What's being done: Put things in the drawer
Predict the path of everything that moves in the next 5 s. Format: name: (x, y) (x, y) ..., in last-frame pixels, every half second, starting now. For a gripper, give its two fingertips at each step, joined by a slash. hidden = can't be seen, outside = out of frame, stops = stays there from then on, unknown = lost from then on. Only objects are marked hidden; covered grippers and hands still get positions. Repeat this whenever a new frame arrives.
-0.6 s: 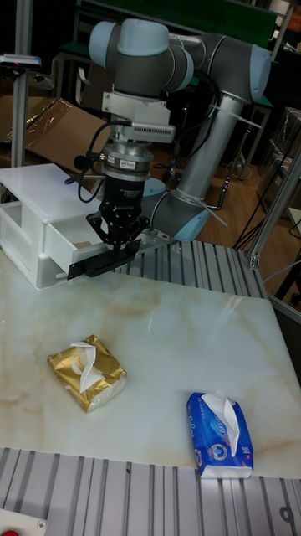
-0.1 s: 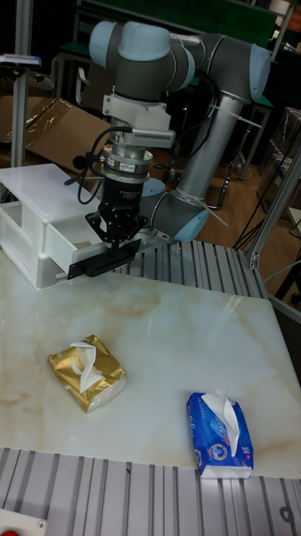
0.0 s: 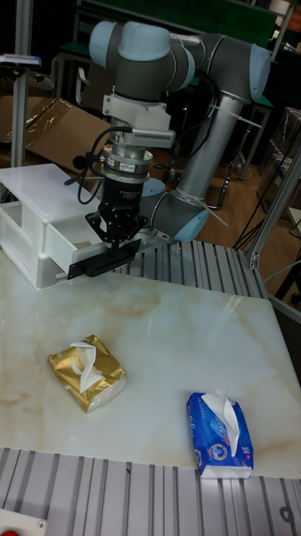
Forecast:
white drawer with black bar handle: (71, 230) (69, 228) (66, 226) (64, 224) (60, 221) (56, 217) (52, 214) (50, 212) (48, 209) (47, 206) (46, 205)
black two-finger gripper: (111, 257)/(115, 257) (107, 254)/(111, 254) (103, 251)/(107, 251) (99, 249)/(103, 249) (94, 244)/(97, 244) (89, 240)/(93, 240) (85, 236)/(89, 236) (83, 234)/(87, 234) (82, 231)/(85, 231) (80, 227)/(84, 227) (80, 226)/(83, 226)

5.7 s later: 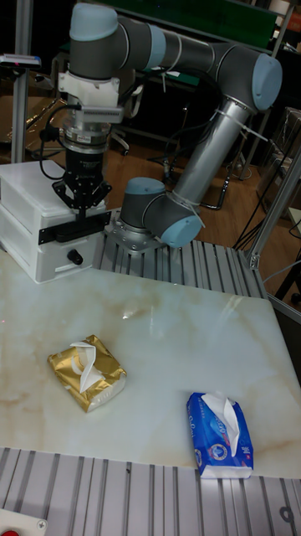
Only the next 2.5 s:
black two-finger gripper: (79, 224)/(83, 224) (80, 223)/(84, 223) (81, 223)/(85, 223) (90, 221)/(94, 221) (110, 218)/(114, 218) (130, 214)/(134, 215)

